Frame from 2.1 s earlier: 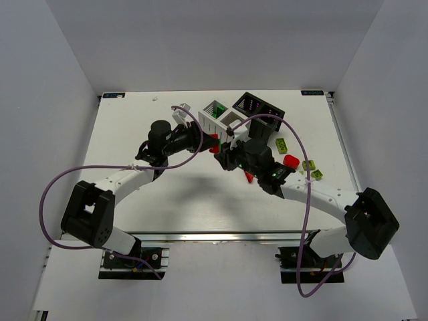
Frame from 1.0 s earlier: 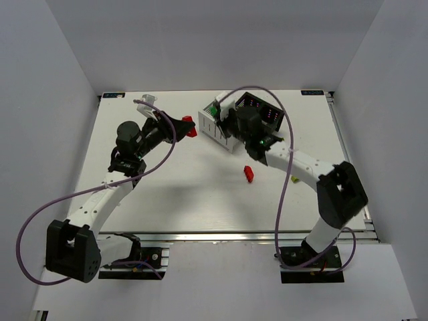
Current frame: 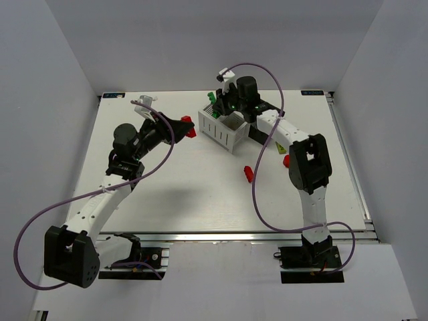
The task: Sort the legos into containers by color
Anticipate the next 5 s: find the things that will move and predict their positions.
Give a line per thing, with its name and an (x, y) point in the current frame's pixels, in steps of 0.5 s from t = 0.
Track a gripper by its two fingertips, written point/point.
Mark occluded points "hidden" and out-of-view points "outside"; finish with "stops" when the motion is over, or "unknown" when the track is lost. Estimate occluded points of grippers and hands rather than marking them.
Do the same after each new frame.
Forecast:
long red lego brick: (189, 126) (190, 128) (193, 130) (201, 134) (205, 133) (230, 115) (244, 100) (246, 97) (248, 107) stops
dark green lego brick: (212, 98) hidden (219, 111) (219, 111) (219, 111) hidden hidden hidden hidden (219, 111) (219, 111)
robot's left gripper: (188, 122)/(193, 123) (190, 124)/(195, 125) (194, 125)/(198, 126) (204, 132)/(207, 132) (206, 131)/(209, 131) (233, 107)/(240, 108) (242, 99)/(248, 100) (243, 90)/(250, 91) (239, 94)/(254, 96) (233, 90)/(236, 91) (200, 123)/(218, 129)
robot's right gripper: (214, 106)/(215, 105) (211, 112)/(220, 106) (226, 124)/(238, 109) (231, 158)/(239, 139) (224, 155)/(238, 138) (271, 124)/(271, 124) (282, 122)/(282, 122) (282, 121)/(282, 121) (280, 122)/(280, 122) (263, 130)/(283, 117) (274, 135)/(290, 125)

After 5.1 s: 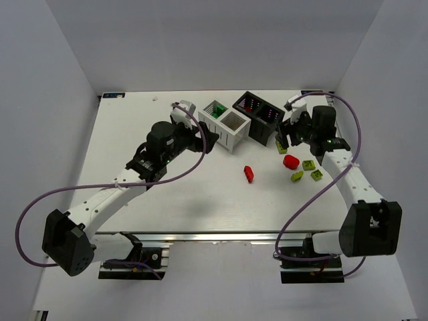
rounded red lego brick: (291, 162) (291, 162) (292, 162) (292, 164) (276, 135) (260, 106) (253, 82) (249, 90) (249, 103) stops
robot's left gripper: (200, 128)/(218, 134) (195, 125)/(214, 132) (194, 124)/(213, 131) (195, 124)/(213, 131) (195, 124)/(214, 131) (194, 125)/(213, 132) (195, 126)/(214, 133) (197, 127)/(215, 135) (198, 128)/(216, 135) (220, 144)/(224, 145) (224, 167)/(240, 172)
robot's right gripper: (276, 137)/(290, 128) (280, 157)/(287, 150) (281, 162)/(292, 151) (283, 165)/(291, 157) (278, 157)/(284, 149) (257, 103)/(264, 96) (249, 82)/(258, 77) (245, 88)/(253, 84) (244, 98)/(253, 94) (263, 112)/(263, 111) (263, 146)/(273, 137)

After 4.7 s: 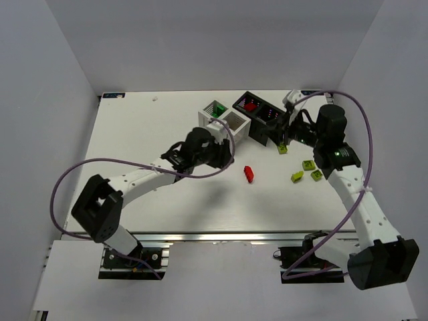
narrow red lego brick: (249, 174) (249, 174) (249, 174) (249, 174) (252, 170) (255, 165) (254, 127) (253, 94) (253, 89) (247, 92) (247, 105)
robot's left gripper: (225, 156)/(234, 160) (226, 167)/(243, 170) (237, 162)/(254, 161) (241, 168)/(255, 167) (248, 170)/(254, 169) (254, 164)/(259, 164) (252, 114)/(258, 113) (252, 87)/(257, 87) (248, 83)/(253, 83) (244, 86)/(249, 85) (242, 86)/(250, 85)
robot's right gripper: (261, 129)/(266, 123) (270, 139)/(281, 132) (285, 127)/(299, 122) (285, 128)/(299, 124) (286, 127)/(300, 123) (295, 125)/(299, 124) (305, 122)/(305, 122) stops

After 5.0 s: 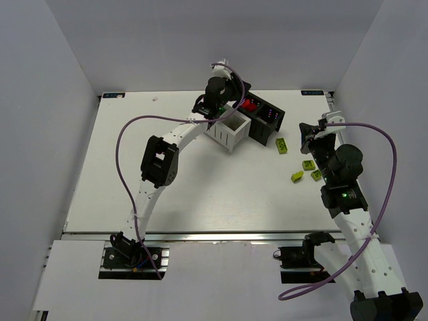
curved lime lego brick: (297, 177) (297, 177) (297, 177) (297, 177) (297, 177) (297, 177) hidden (297, 177) hidden (297, 177) (287, 149)
robot's left gripper: (243, 86)/(250, 85) (244, 92)/(244, 92) (207, 123)/(225, 126) (192, 111)/(211, 117) (189, 112)/(209, 119) stops
robot's right gripper: (302, 123)/(302, 123) (292, 126)/(300, 123) (272, 144)/(288, 132) (287, 147)/(299, 141) (283, 169)/(296, 155) (286, 179)/(290, 160) (290, 187)/(289, 167) (300, 179)/(297, 161) (298, 181)/(295, 165) (297, 178)/(296, 174) (288, 160)/(289, 155)

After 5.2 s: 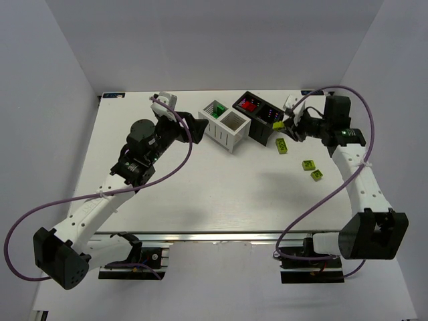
curved lime lego brick: (279, 125) (275, 116) (270, 106) (267, 104) hidden hidden hidden hidden hidden hidden hidden
robot's right gripper: (280, 129)/(282, 123) (270, 103)/(274, 100) (268, 96)/(273, 95) (268, 103)/(273, 102) (266, 109)/(272, 107) (268, 109)/(280, 104) (304, 122)/(325, 119) (311, 148)/(333, 149) (312, 153)/(329, 156) (311, 164)/(328, 161) (310, 170)/(327, 164)

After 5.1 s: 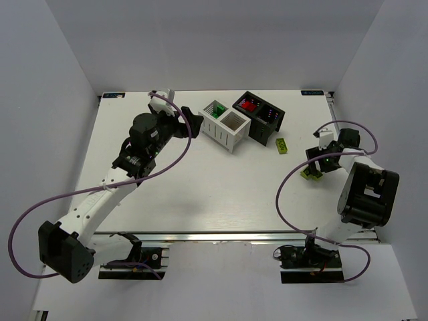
square lime lego brick: (306, 173) (302, 163) (299, 164) (286, 165) (272, 161) (256, 162) (250, 161) (247, 159) (246, 159) stops
robot's left gripper: (181, 112)/(202, 116) (181, 112)/(202, 116) (182, 113)/(203, 117) (206, 125)/(222, 132) (232, 147)/(242, 151) (240, 161)/(249, 164) (242, 163)/(250, 165) (243, 166)/(250, 167) (244, 167)/(249, 167) (245, 168)/(248, 168) (241, 164)/(244, 165)
robot's right gripper: (310, 171)/(327, 166) (305, 162)/(321, 157) (301, 164)/(314, 160) (289, 164)/(299, 159) (274, 161)/(282, 155) (257, 161)/(266, 155) (252, 160)/(261, 154) (249, 159)/(258, 154) (247, 161)/(256, 156) (248, 162)/(258, 156) (253, 157)/(266, 149)

